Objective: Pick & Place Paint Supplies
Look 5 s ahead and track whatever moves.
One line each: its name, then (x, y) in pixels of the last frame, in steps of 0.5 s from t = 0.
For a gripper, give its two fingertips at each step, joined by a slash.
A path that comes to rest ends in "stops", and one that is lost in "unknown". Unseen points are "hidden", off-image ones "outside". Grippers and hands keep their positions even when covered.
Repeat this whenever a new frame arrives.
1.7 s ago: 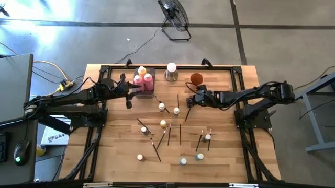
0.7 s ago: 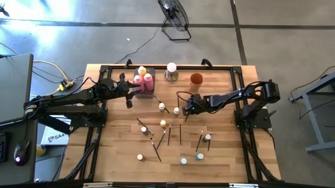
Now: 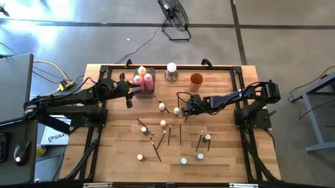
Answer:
black-handled paintbrush: (189, 110) (192, 110) (194, 110) hidden hidden (196, 109) stops
robot's right gripper: (188, 111)/(188, 111) (188, 112)/(188, 112) (190, 115)/(190, 115) (195, 116)/(195, 116) (205, 115)/(205, 115) (200, 112)/(200, 112) (194, 103)/(194, 103) (188, 102)/(190, 100) stops

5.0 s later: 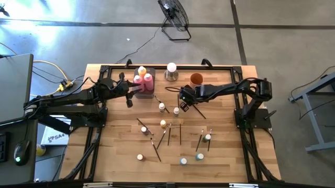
robot's right gripper: (187, 100)/(189, 98) (186, 101)/(189, 99) (186, 101)/(189, 99) (186, 101)/(189, 99) (187, 99)/(189, 97) (187, 99)/(190, 97) (187, 98)/(189, 96) (187, 101)/(189, 99) (185, 101)/(188, 99) (199, 94)/(201, 92) (200, 93)/(202, 88)

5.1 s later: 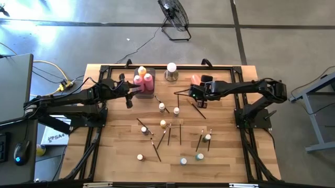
orange plastic cup: (197, 82) (199, 81) (201, 81) (201, 84) (202, 87) (204, 80) (204, 85) (204, 85) (203, 86) stops
robot's right gripper: (201, 93)/(202, 88) (203, 89)/(204, 84) (202, 84)/(202, 82) (199, 87)/(199, 87) (210, 84)/(210, 84) (212, 79)/(212, 79) (212, 81)/(212, 81) (212, 82)/(212, 82) (211, 83)/(211, 83) stops

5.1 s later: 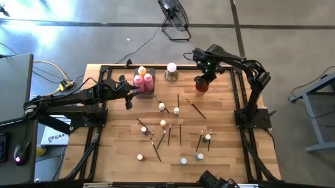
robot's right gripper: (209, 85)/(210, 85) (209, 85)/(209, 85) (209, 86)/(209, 86) (210, 85)/(212, 84) (207, 87)/(210, 85) (206, 84)/(209, 83) (204, 75)/(206, 73) (205, 78)/(205, 78) (201, 99)/(201, 99) (198, 106)/(198, 106) (196, 104)/(196, 104)

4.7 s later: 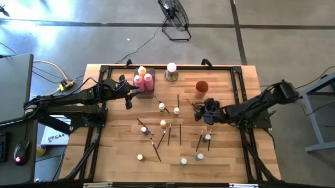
orange plastic cup: (201, 90) (201, 89) (202, 88) (203, 86) (206, 83) (208, 81) (208, 80) (208, 80) (207, 79) (205, 76) (203, 73)
robot's right gripper: (196, 106)/(196, 106) (196, 102)/(196, 102) (198, 97)/(198, 97) (198, 93)/(198, 93) (200, 89)/(200, 89) (200, 91)/(200, 91) (204, 94)/(204, 94) (207, 92)/(207, 92) (209, 88)/(209, 88) (205, 83)/(205, 83) (204, 82)/(204, 82)

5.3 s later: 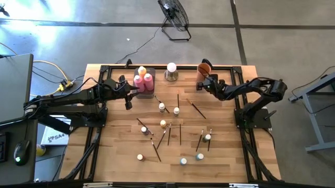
robot's right gripper: (204, 80)/(204, 80) (200, 85)/(200, 85) (197, 90)/(197, 90) (199, 88)/(199, 88) (193, 97)/(193, 97) (188, 94)/(188, 94) (186, 98)/(188, 96) (186, 100)/(187, 98) stops

